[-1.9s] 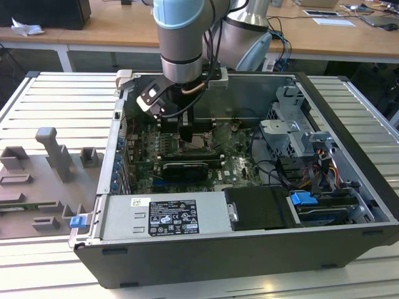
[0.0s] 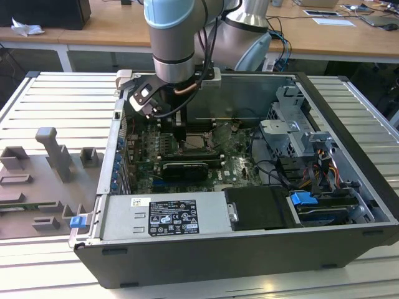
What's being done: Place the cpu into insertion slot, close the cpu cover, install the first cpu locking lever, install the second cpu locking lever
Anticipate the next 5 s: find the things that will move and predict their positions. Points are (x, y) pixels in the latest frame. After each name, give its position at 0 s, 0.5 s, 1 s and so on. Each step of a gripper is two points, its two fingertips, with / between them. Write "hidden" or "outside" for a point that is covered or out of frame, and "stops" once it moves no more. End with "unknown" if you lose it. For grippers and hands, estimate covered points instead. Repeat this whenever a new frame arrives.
gripper: (182, 143)/(181, 127) (182, 139)/(181, 123) (185, 138)/(185, 122) (191, 138)/(190, 122) (192, 136)/(192, 127) (193, 133)/(193, 133) (194, 133)/(194, 133) (196, 133)/(196, 133) (196, 133)/(196, 132) (196, 130)/(196, 130) (199, 130)/(199, 129)

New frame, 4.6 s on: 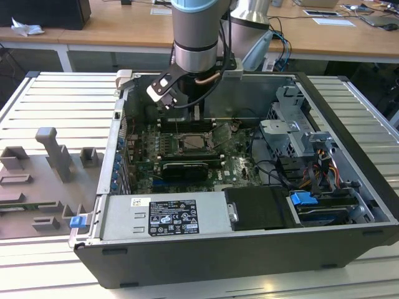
gripper: (196, 130)/(196, 130) (200, 130)/(200, 129) (201, 129)/(201, 128) (206, 126)/(205, 126) (209, 125)/(209, 124) (212, 123)/(212, 123) (218, 123)/(218, 123) (221, 123)/(221, 123) (224, 123)/(224, 123) (228, 123)/(228, 123) (231, 124)/(231, 124)

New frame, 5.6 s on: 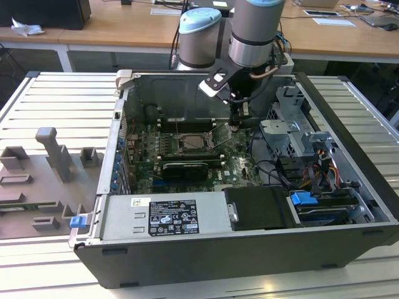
gripper: (234, 126)/(234, 126) (238, 127)/(238, 127) (239, 129)/(239, 129) (237, 130)/(237, 130) (235, 131)/(234, 130) (233, 131)/(233, 130) (233, 131)/(233, 130) (233, 131)/(233, 130) (232, 131)/(232, 130) (231, 131)/(231, 130) (228, 131)/(228, 130)

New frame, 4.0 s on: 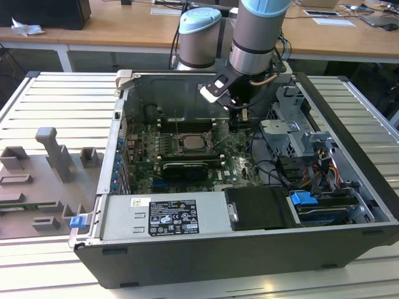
metal cpu socket cover: (218, 134) (217, 134) (215, 133) (213, 132) (208, 133) (198, 140) (195, 143) stops
gripper: (232, 131)/(232, 130) (231, 131)/(231, 130) (228, 131)/(228, 130) (223, 131)/(223, 131) (216, 131)/(216, 131) (208, 132)/(208, 132) (204, 134)/(204, 134) (201, 137)/(201, 137) (198, 140)/(198, 139) (196, 140)/(196, 140) (195, 140)/(195, 140)

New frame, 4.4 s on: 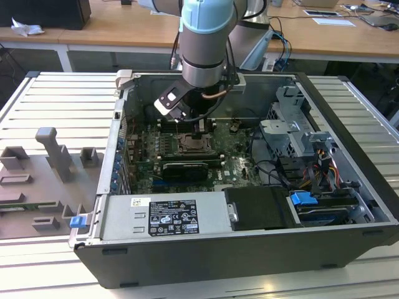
gripper: (196, 140)/(196, 140) (195, 140)/(195, 140) (194, 140)/(194, 140) (194, 139)/(194, 138) (194, 136)/(194, 136) (194, 131)/(194, 131) (195, 126)/(194, 126) (194, 127)/(194, 126) stops

